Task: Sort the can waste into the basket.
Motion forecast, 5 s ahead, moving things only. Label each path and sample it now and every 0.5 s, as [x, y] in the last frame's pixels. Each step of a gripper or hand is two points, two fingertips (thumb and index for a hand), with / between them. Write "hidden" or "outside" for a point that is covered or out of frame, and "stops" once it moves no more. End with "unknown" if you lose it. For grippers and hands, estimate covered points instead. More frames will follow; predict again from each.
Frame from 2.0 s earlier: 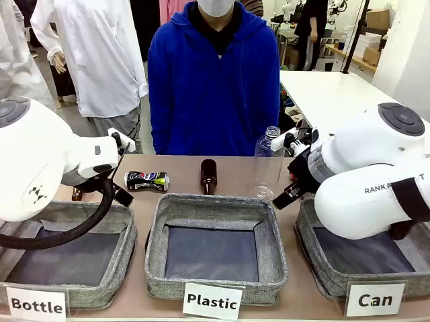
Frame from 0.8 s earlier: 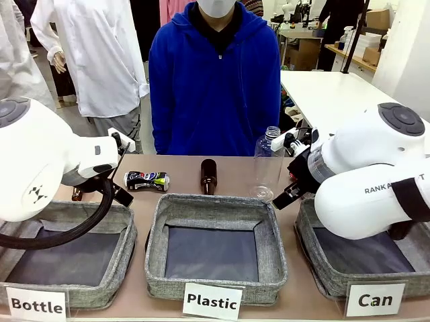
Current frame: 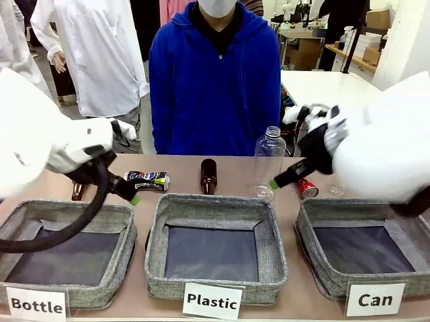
small water bottle with blue cap: [344, 170] [344, 170] [344, 170] [344, 170] [344, 170] [335, 152] [314, 106] [216, 110] [201, 156] [203, 201] [205, 238]
hand on the left: outside outside outside outside outside outside [181, 148]/[177, 153] [210, 111]/[212, 123] [207, 144]/[189, 163] [204, 178]/[195, 192] [202, 201]/[199, 210]
hand on the right: outside outside outside [275, 141]/[283, 143] [322, 144]/[337, 142] [325, 155]/[351, 149] [303, 105]/[328, 104] [220, 107]/[210, 121] [218, 134]/[214, 143] stops
robot's left gripper: [135, 202]/[112, 189] [37, 146]/[36, 162] outside outside outside outside [82, 142]/[56, 155] [91, 144]/[63, 156] [114, 126]/[90, 138] outside outside
robot's right gripper: [295, 172]/[272, 183] [355, 128]/[347, 119] outside outside outside stops

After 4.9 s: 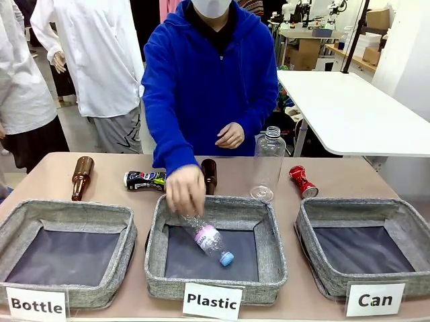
small water bottle with blue cap: [205, 237] [204, 238] [202, 239] [201, 240] [201, 240] [201, 240] [201, 240] [201, 240] [201, 240] [196, 241] [191, 242]
large clear plastic bottle: [267, 165] [267, 165] [267, 165] [267, 165] [267, 165] [267, 165] [267, 165] [268, 158] [268, 137] [232, 194] [215, 230]
crushed black Pepsi can: [146, 181] [146, 181] [146, 181] [146, 181] [146, 181] [146, 181] [146, 181] [146, 181] [146, 181] [147, 181] [127, 175]
hand on the left: [202, 206]/[200, 215] [200, 181]/[197, 189] [197, 157]/[194, 163] [195, 132]/[191, 137] [200, 137]/[196, 141] outside outside outside outside outside outside
hand on the right: [218, 135]/[216, 144] [212, 136]/[211, 144] [206, 137]/[207, 143] [200, 138]/[202, 142] [218, 135]/[220, 139] [259, 148]/[288, 142] [254, 162]/[285, 159] [251, 162]/[283, 165] [248, 149]/[287, 146] [234, 188]/[252, 196] outside
robot's left gripper: outside [48, 138]/[27, 152] [126, 163]/[99, 164] [139, 171]/[111, 169] [143, 170]/[117, 167] [153, 165]/[143, 151] [134, 176]/[137, 158] [145, 181]/[149, 162] [146, 192]/[151, 176] [149, 189]/[150, 185] [148, 188]/[149, 183]

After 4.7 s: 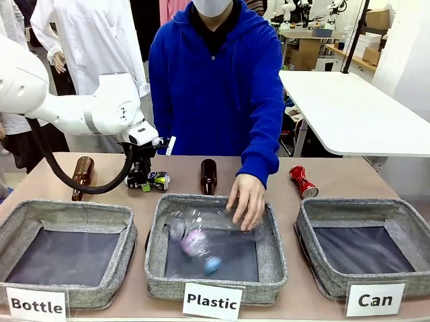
small water bottle with blue cap: [194, 242] [190, 241] [185, 240] stops
large clear plastic bottle: [215, 225] [216, 234] [216, 242] [216, 248] stops
crushed black Pepsi can: [147, 180] [114, 172] [81, 164] [60, 171] [72, 181] [173, 159] [334, 162] [360, 189] [365, 212] [370, 234] [374, 252]
brown glass bottle: [82, 177] [82, 177] [82, 177] [82, 177] [82, 177] hidden [82, 177] [80, 173] [78, 168] [75, 163] [74, 166]
robot's left gripper: [148, 191]/[150, 183] [144, 181]/[144, 179] [114, 156]/[114, 156] [67, 209]/[67, 209] [68, 205]/[68, 205] [190, 169]/[190, 169] [344, 180]/[344, 180] [386, 209]/[386, 209] [395, 233]/[385, 201] [394, 231]/[384, 202] [387, 232]/[377, 200]

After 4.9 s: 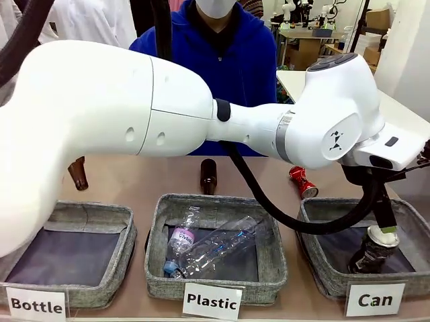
brown glass bottle: [73, 159] [76, 196] [78, 233] [78, 248] [77, 249] stops
brown glass bottle: [209, 178] [209, 178] [209, 178] [209, 178] [209, 178] [209, 178] [209, 178] [209, 178] [204, 177] [180, 172] [157, 167]
hand on the left: outside outside [103, 195]/[91, 207] outside outside outside outside outside [197, 151]/[195, 160] [182, 159]/[173, 168] [167, 168]/[151, 175]
robot's left gripper: [391, 231]/[380, 199] [312, 240]/[310, 214] [285, 225]/[281, 200] [285, 229]/[279, 202] [250, 195]/[242, 175] [123, 131]/[111, 133] [18, 118]/[22, 135] outside outside stops
robot's right gripper: outside outside outside outside outside [395, 111]/[406, 85] [350, 109]/[371, 77] [362, 138]/[372, 113] [356, 131]/[370, 105] [357, 135]/[369, 108] [353, 150]/[334, 125]

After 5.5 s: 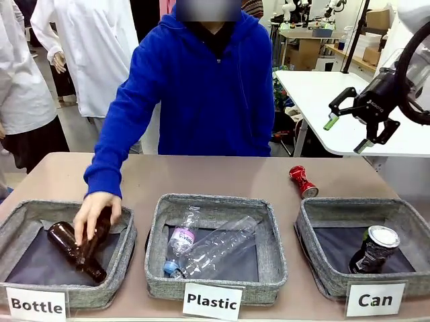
brown glass bottle: [75, 250] [54, 258] [48, 258] [52, 257] [56, 256] [60, 254] stops
brown glass bottle: [93, 235] [91, 257] [77, 256] [81, 255] [85, 254] [89, 253] stops
crushed red can: [304, 182] [304, 182] [304, 182] [303, 183] [301, 186] [300, 188] [300, 188] [299, 188] [296, 188] [315, 176] [334, 164]
hand on the left: [114, 222]/[90, 240] [105, 231]/[91, 250] [148, 163]/[141, 170] [178, 150]/[174, 154] outside outside outside outside outside outside outside
robot's left gripper: outside outside outside outside [3, 87]/[19, 117] outside/[13, 115] stops
robot's right gripper: [355, 152]/[326, 131] [326, 157]/[300, 141] [312, 166]/[285, 157] [305, 172]/[278, 167] [302, 189]/[274, 183] [306, 193]/[278, 187] [306, 194]/[278, 188] [303, 197]/[283, 192] [297, 197]/[289, 195] [297, 196]/[289, 194] [318, 173]/[309, 171]

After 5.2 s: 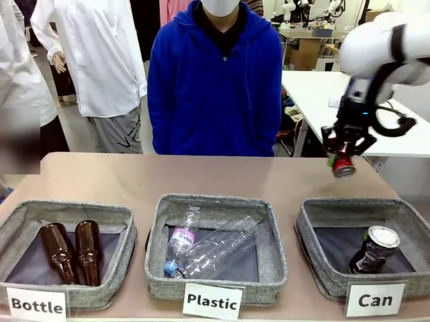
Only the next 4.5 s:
crushed red can: [341, 160] [371, 181] [387, 192] [383, 186] [367, 225] [357, 249] stops
robot's right gripper: [339, 168]/[329, 166] [372, 202]/[367, 204] [387, 190]/[387, 198] [383, 187]/[384, 200] [382, 183]/[383, 206] [374, 188]/[373, 212] [371, 178]/[371, 174] [365, 163]/[380, 134] [363, 167]/[376, 137] [365, 167]/[379, 138]

